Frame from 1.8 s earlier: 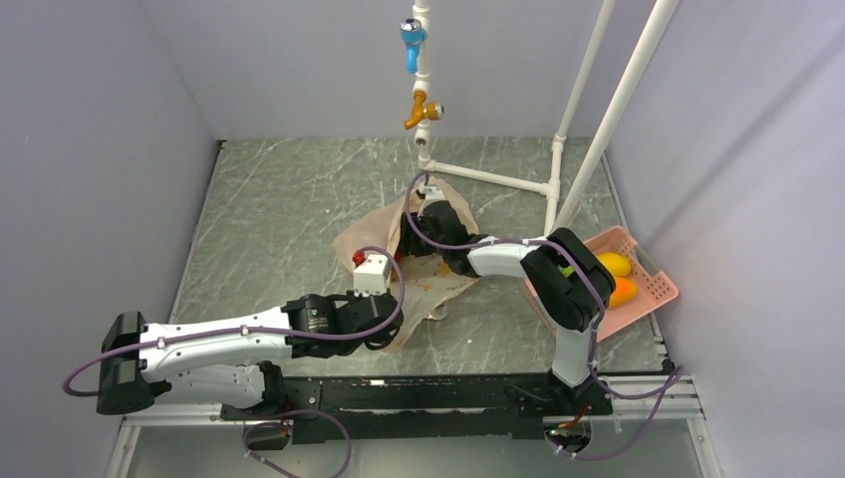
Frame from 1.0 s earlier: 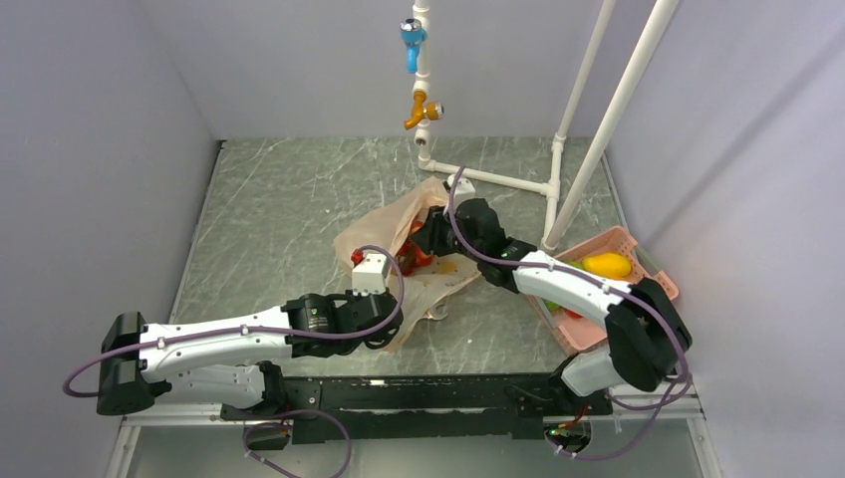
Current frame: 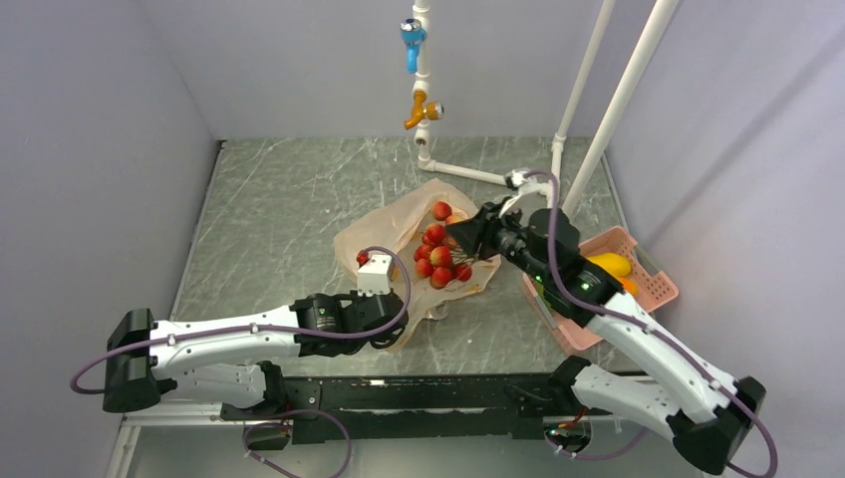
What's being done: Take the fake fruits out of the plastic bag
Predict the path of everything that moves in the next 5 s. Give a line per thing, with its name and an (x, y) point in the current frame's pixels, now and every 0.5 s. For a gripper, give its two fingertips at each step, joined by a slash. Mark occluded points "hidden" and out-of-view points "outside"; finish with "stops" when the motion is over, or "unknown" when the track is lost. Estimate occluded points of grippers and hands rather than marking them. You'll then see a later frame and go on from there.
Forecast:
translucent peach plastic bag: (417, 256) (418, 256) (419, 256) (419, 255) (420, 255) (420, 256) (417, 257) (407, 265) (409, 264) (413, 258) (397, 256)
bunch of red lychees: (442, 247) (526, 243) hidden hidden (603, 275) stops
robot's left gripper: (390, 320)/(390, 320) (390, 319)/(390, 319) (394, 319)/(394, 319) (395, 319)/(395, 319) (400, 320)/(400, 320) (397, 320)/(397, 320) (387, 323)/(387, 323) (370, 338)/(370, 338) (375, 329)/(375, 329) (392, 312)/(392, 312) (397, 313)/(397, 313)
robot's right gripper: (450, 225)/(460, 222) (537, 217)/(549, 219) (582, 240)/(593, 249) (622, 242)/(630, 253) (603, 237)/(625, 266) (560, 224)/(586, 246) (449, 252)/(475, 249) (407, 267)/(422, 263) (407, 260)/(420, 257) (406, 240)/(421, 242) (384, 231)/(410, 233)

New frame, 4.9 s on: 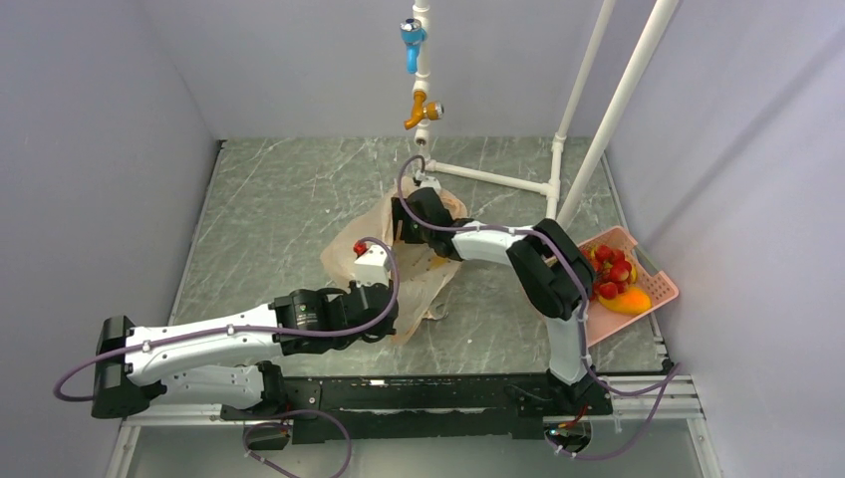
translucent peach plastic bag: (399, 256) (388, 259) (389, 260) (389, 260) (389, 247) (374, 253) (362, 266) (361, 263) (363, 259) (365, 253) (356, 238)
bunch of dark red grapes: hidden hidden hidden hidden hidden hidden (343, 240) (363, 241) (372, 249) (381, 238) (433, 242)
robot's left gripper: (397, 312)/(397, 312) (372, 327)/(374, 327) (336, 284)/(365, 284) (347, 300)/(380, 302) (379, 282)/(379, 282) (388, 292)/(388, 292) (358, 303)/(358, 303) (339, 320)/(339, 320) (343, 320)/(343, 320) (345, 316)/(345, 316) (309, 276)/(309, 276)
robot's right gripper: (385, 231)/(411, 232) (381, 239)/(399, 239) (378, 242)/(395, 242) (373, 235)/(391, 236) (368, 223)/(388, 225) (343, 224)/(366, 223) (337, 238)/(340, 237) (378, 225)/(378, 225) (377, 242)/(377, 242) (381, 218)/(382, 217) (448, 210)/(449, 210)

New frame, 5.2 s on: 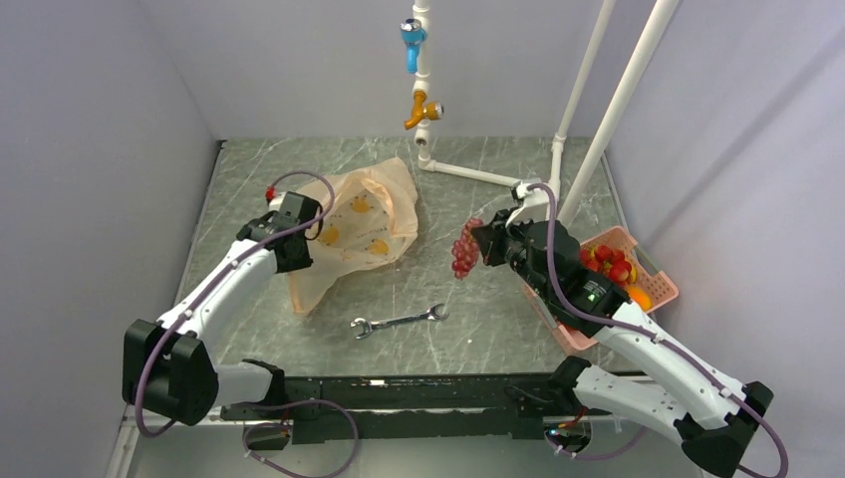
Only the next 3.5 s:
bunch of dark red grapes: (466, 248) (507, 268) (551, 277) (575, 278) (571, 284) (572, 291) stops
robot's left gripper: (285, 266)/(297, 264) (254, 203)/(297, 192) (265, 184)/(309, 185) (266, 180)/(310, 183) (268, 179)/(313, 183) (274, 181)/(319, 188) (280, 189)/(325, 197) (228, 211)/(273, 223)
robot's right gripper: (474, 228)/(475, 228) (518, 250)/(519, 250) (580, 265)/(581, 266) (607, 280)/(608, 281) (581, 301)/(583, 303) (576, 268)/(595, 287) (537, 242)/(567, 252) (593, 207)/(637, 227)

